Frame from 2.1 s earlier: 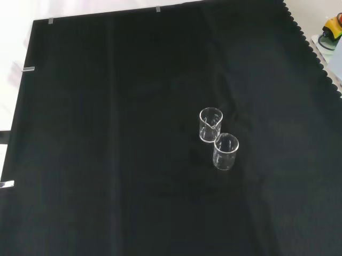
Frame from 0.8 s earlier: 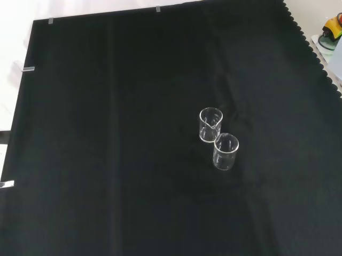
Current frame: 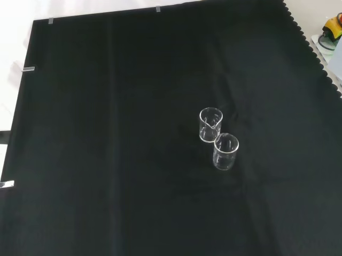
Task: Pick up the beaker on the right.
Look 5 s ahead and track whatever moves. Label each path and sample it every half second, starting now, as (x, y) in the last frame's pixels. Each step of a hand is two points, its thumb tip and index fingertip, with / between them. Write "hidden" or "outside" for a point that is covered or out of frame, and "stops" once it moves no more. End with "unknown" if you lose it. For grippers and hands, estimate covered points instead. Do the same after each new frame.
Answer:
white and black robot hand: outside (238, 11)/(204, 3) (220, 31)/(186, 25) (213, 43)/(181, 37) (208, 53)/(176, 48) (206, 67)/(173, 64) (207, 77)/(172, 76) (209, 86)/(173, 88) (213, 89)/(177, 96) (217, 90)/(182, 99) (220, 92)/(186, 100)

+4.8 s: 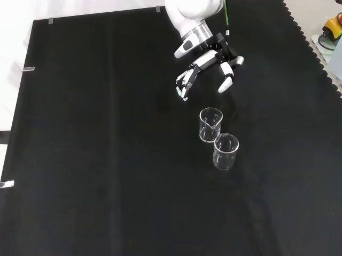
white and black robot hand: (220, 92)/(186, 100) (220, 92)/(187, 100) (220, 93)/(187, 101) (221, 95)/(188, 104) (223, 103)/(190, 112) (226, 110)/(192, 118) (228, 110)/(192, 118) (229, 110)/(193, 119) (229, 113)/(193, 122) (229, 118)/(193, 128) (230, 120)/(194, 130)

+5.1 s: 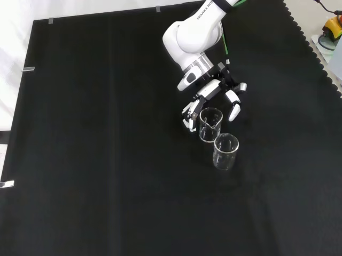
clear glass beaker: (211, 125) (211, 125) (211, 125) (211, 126) (212, 127) (212, 127) (212, 127) (212, 125) (213, 122) (215, 120) (217, 117)
white and black robot hand: (230, 121)/(194, 131) (230, 122)/(194, 132) (229, 121)/(194, 131) (228, 121)/(194, 131) (228, 125)/(194, 135) (228, 129)/(196, 139) (226, 130)/(200, 137) (225, 128)/(201, 134) (227, 126)/(202, 130) (230, 125)/(203, 127) (233, 124)/(205, 124)

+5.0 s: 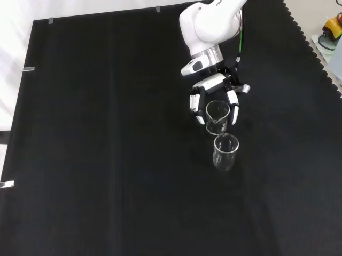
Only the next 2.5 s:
clear glass beaker: (217, 117) (218, 109) (219, 103) (220, 100) stops
white and black robot hand: (233, 124)/(205, 124) (234, 116)/(205, 115) (235, 110)/(206, 109) (236, 106)/(208, 107) (238, 107)/(209, 108) (239, 108)/(209, 110)

